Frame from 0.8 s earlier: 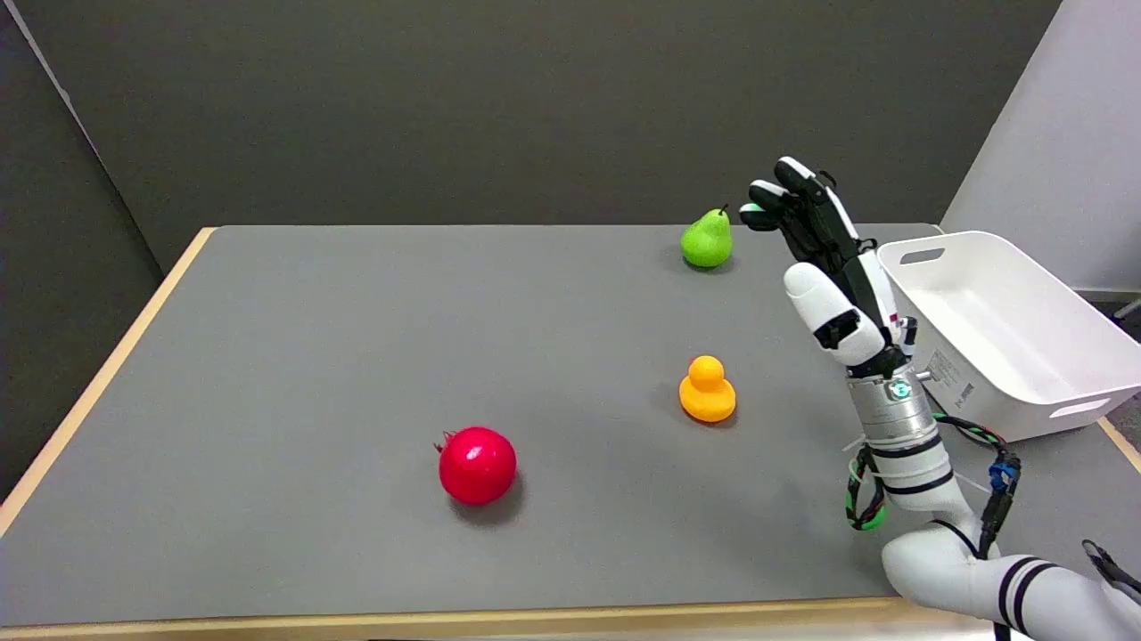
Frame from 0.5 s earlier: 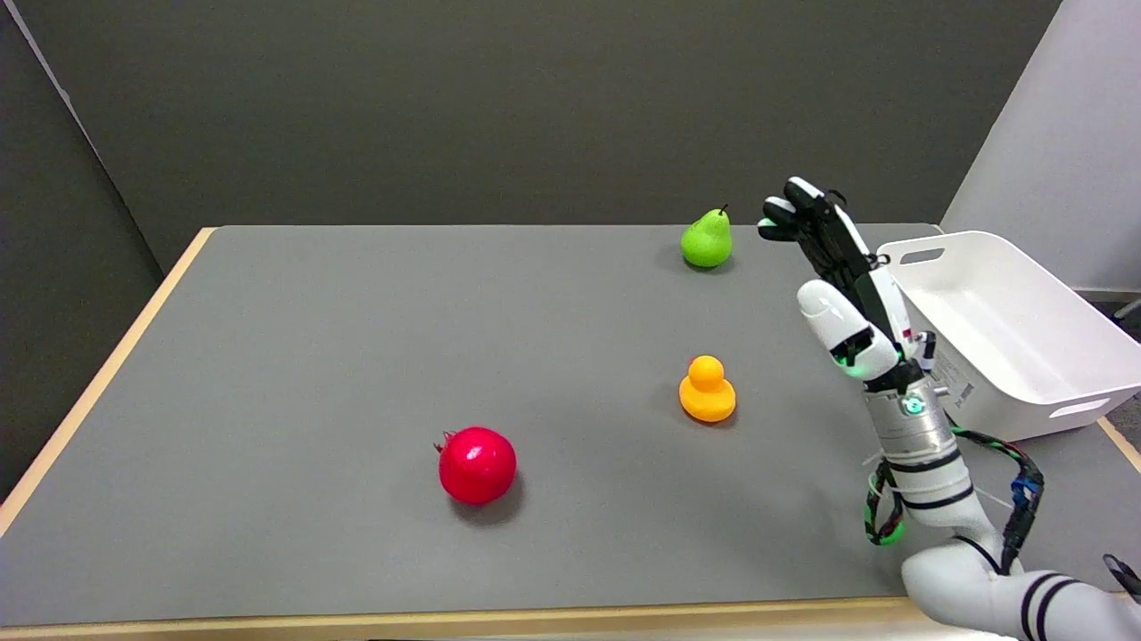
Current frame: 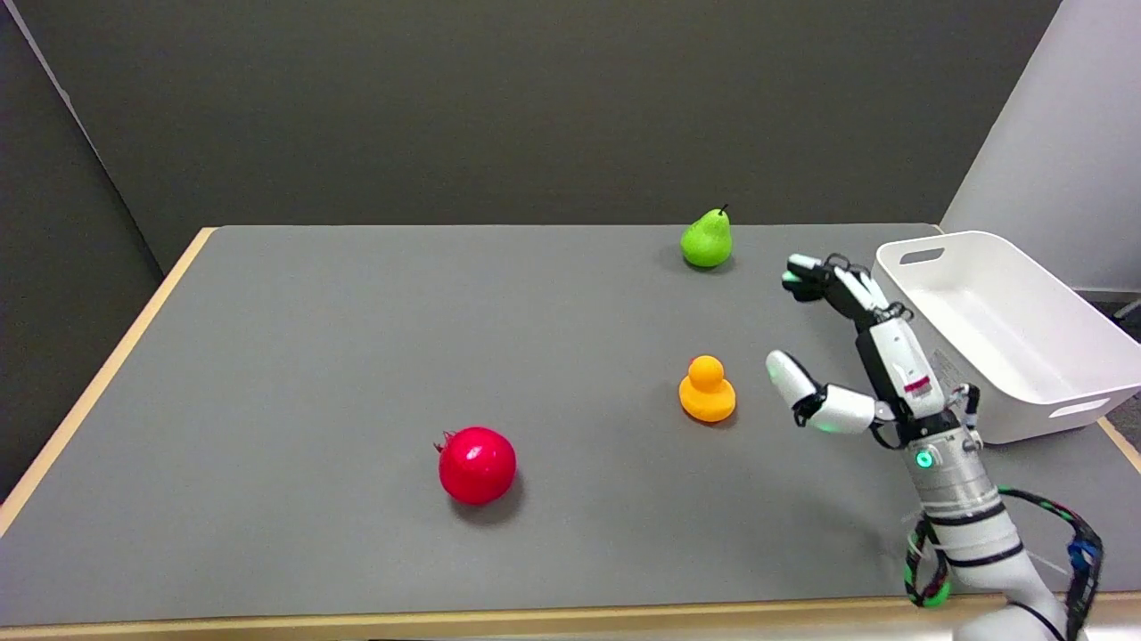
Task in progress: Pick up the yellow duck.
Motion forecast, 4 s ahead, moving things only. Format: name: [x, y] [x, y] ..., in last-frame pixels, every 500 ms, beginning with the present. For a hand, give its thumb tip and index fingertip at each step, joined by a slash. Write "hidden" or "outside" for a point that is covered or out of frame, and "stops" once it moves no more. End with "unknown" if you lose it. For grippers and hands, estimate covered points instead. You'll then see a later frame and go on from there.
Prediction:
robot hand: [772, 356]/[784, 278] [747, 359]/[768, 280] [722, 362]/[751, 283] [695, 369]/[731, 290] [674, 377]/[707, 306] [670, 382]/[701, 317] [678, 394]/[698, 332] [678, 401]/[701, 348] [674, 401]/[704, 358]

